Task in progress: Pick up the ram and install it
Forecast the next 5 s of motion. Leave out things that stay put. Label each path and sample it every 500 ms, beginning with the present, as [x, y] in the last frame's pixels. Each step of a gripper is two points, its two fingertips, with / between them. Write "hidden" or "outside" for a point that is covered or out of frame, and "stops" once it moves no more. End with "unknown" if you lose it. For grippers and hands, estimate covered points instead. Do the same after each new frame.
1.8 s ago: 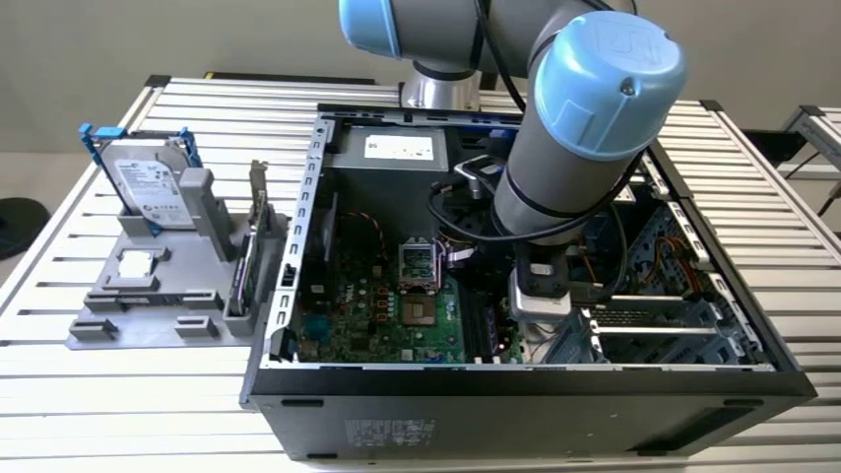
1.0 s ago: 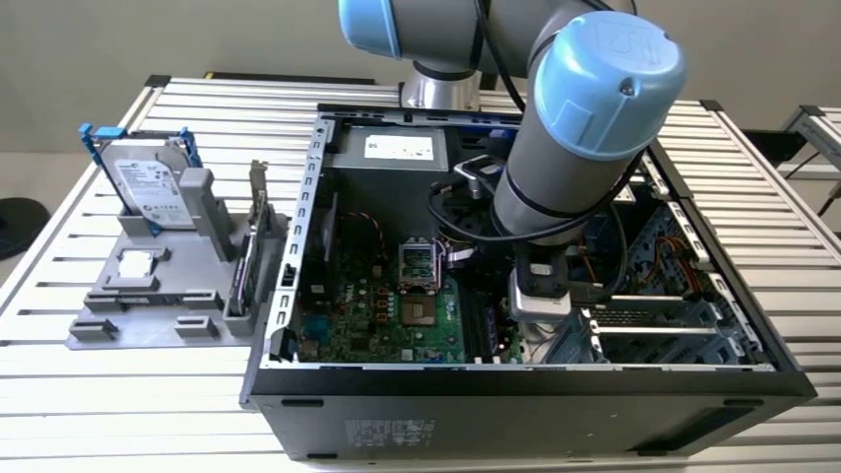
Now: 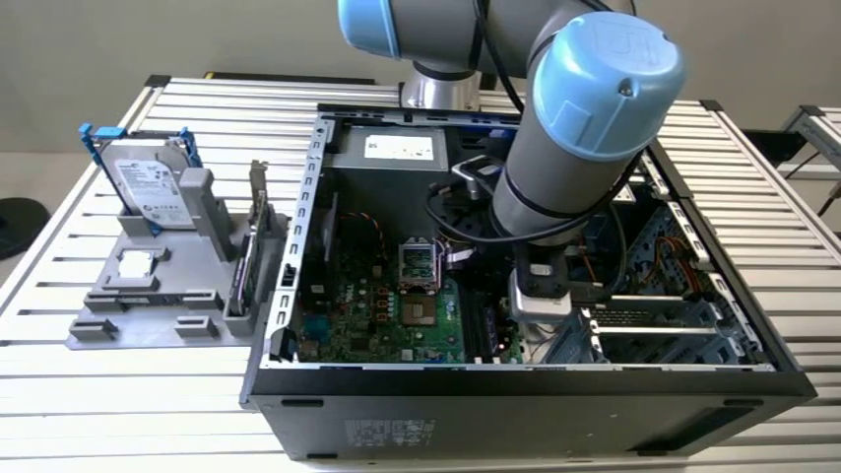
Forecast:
gripper: [487, 300]/[487, 300] [487, 301]/[487, 301] [487, 302]/[487, 302] [487, 302]/[487, 302] [487, 302]/[487, 302] [453, 295]/[524, 300] [453, 294]/[525, 299] [456, 284]/[530, 289] [458, 276]/[534, 282] [494, 284]/[494, 284] [495, 284]/[495, 284]

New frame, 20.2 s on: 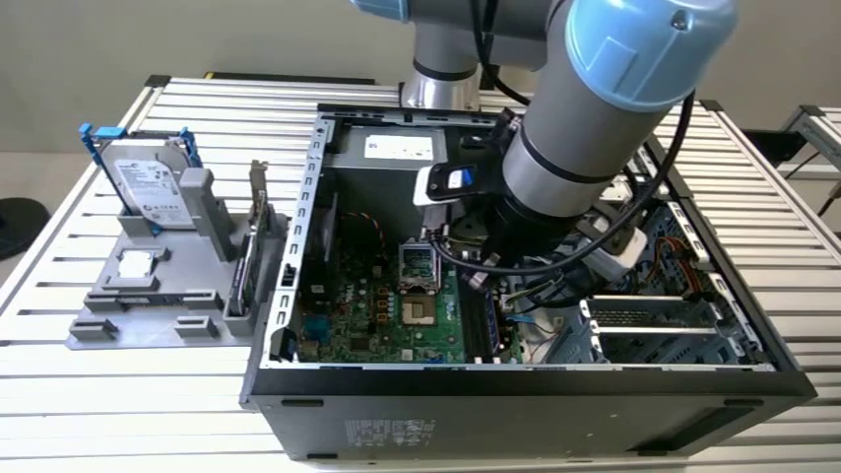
gripper: [482, 285]/[482, 285] [486, 286]/[486, 286] [491, 287]/[491, 287] stops

